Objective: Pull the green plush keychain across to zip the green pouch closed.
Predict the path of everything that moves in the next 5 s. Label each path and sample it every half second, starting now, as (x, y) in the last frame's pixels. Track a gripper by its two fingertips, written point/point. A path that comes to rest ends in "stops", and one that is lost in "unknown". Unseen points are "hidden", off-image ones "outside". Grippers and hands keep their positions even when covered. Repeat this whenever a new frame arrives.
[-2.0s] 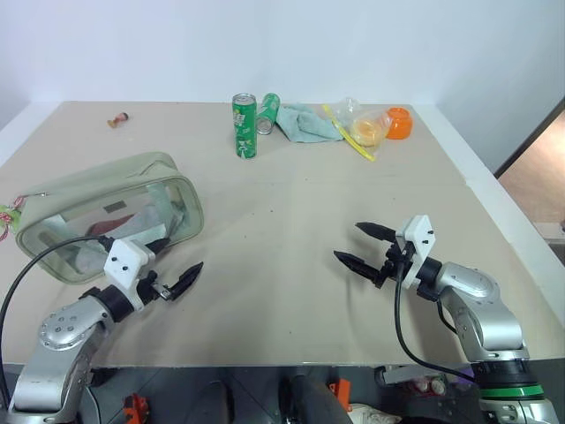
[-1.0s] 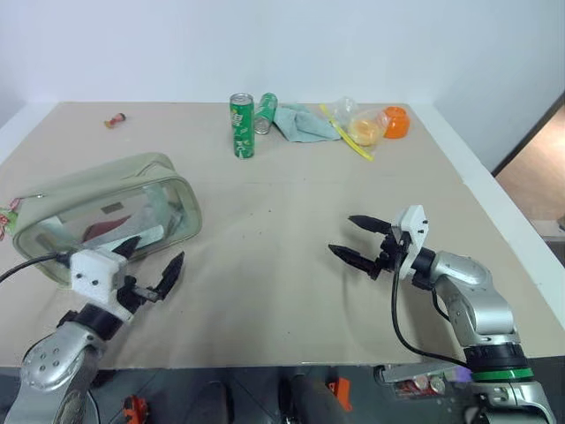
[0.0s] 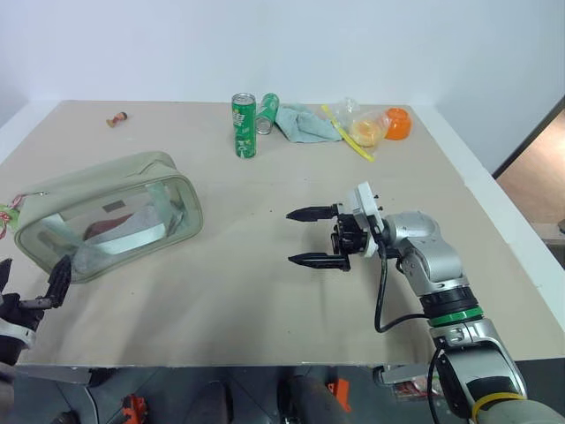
green pouch with clear window: (109, 217) (109, 217) (160, 213) (221, 208) (282, 203) (288, 212) (275, 213) (267, 213) (265, 215) (268, 214) (289, 218)
green plush keychain: (5, 218) (5, 218) (72, 217) (154, 219) (236, 220) (224, 215) (193, 200) (179, 193) (178, 194) (180, 194) (203, 194)
left gripper: (11, 258)/(68, 255) (29, 256)/(71, 249) (112, 251)/(125, 248) (186, 249)/(195, 250) (260, 246)/(265, 251) (246, 243)/(256, 252) (216, 227)/(233, 242) (189, 216)/(215, 243) (167, 238)/(197, 260) (166, 242)/(196, 263) (185, 233)/(212, 257)
right gripper: (285, 216)/(288, 259) (298, 219)/(297, 258) (316, 214)/(309, 251) (335, 208)/(323, 243) (354, 202)/(337, 234) (354, 202)/(337, 234) (353, 200)/(337, 232) (344, 198)/(326, 231) (333, 209)/(322, 215) (337, 208)/(328, 214) (361, 220)/(346, 234)

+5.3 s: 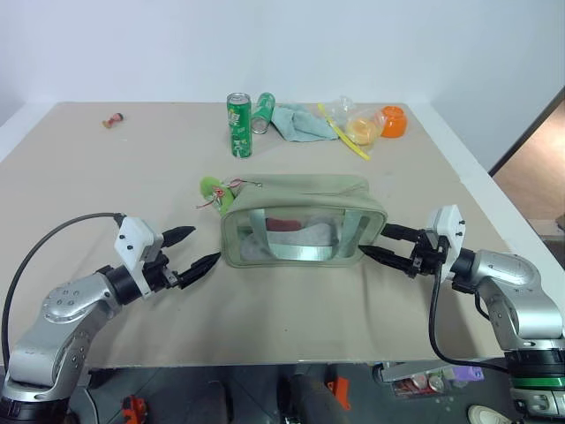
green plush keychain: (217, 193) (218, 193) (218, 193) (218, 193) (218, 193) (219, 192) (220, 191) (230, 177) (247, 155) (265, 168) (274, 177)
left gripper: (196, 228)/(222, 253) (194, 232)/(219, 256) (192, 235)/(218, 260) (193, 236)/(218, 261) (197, 224)/(220, 250) (203, 203)/(222, 227) (209, 181)/(223, 203) (222, 160)/(231, 177) (241, 140)/(242, 148) (253, 145)/(257, 164) (254, 144)/(260, 178)
right gripper: (375, 227)/(358, 246) (370, 198)/(357, 221) (366, 195)/(361, 209) (374, 198)/(368, 213) (379, 198)/(370, 215) (378, 201)/(369, 213) stops

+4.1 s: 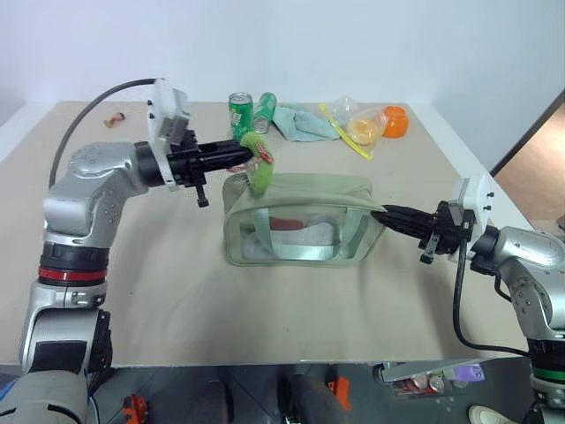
green plush keychain: (258, 162) (267, 170) (276, 179) (280, 182) (280, 182) (281, 183) (284, 183) (287, 182) (287, 183) (299, 159) (322, 145)
left gripper: (252, 146)/(254, 154) (253, 145)/(258, 167) (254, 144)/(261, 180) (237, 157)/(248, 191) (230, 193)/(243, 212) (236, 205)/(243, 213) (240, 207)/(246, 212) (242, 206)/(248, 211) stops
right gripper: (379, 206)/(371, 212) (378, 205)/(370, 212) (377, 205)/(369, 211) (376, 205)/(367, 211) (376, 205)/(367, 212) (377, 202)/(364, 221) (325, 168)/(314, 219) (297, 163)/(285, 217) (294, 181)/(287, 204) (310, 158)/(302, 168) (337, 140)/(327, 150)

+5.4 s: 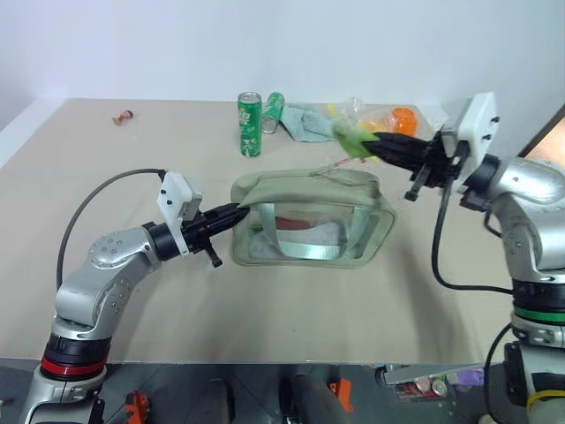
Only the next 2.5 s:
green plush keychain: (356, 140) (426, 169) (409, 208) (400, 228) hidden hidden
left gripper: (245, 204)/(251, 209) (245, 203)/(251, 208) (245, 204)/(251, 208) (240, 201)/(250, 209) (230, 194)/(249, 211) (211, 181)/(239, 205)
right gripper: (371, 133)/(361, 144) (442, 163)/(431, 170) (418, 204)/(411, 209) (404, 220)/(395, 231) (398, 213)/(380, 239) (408, 221)/(381, 247)

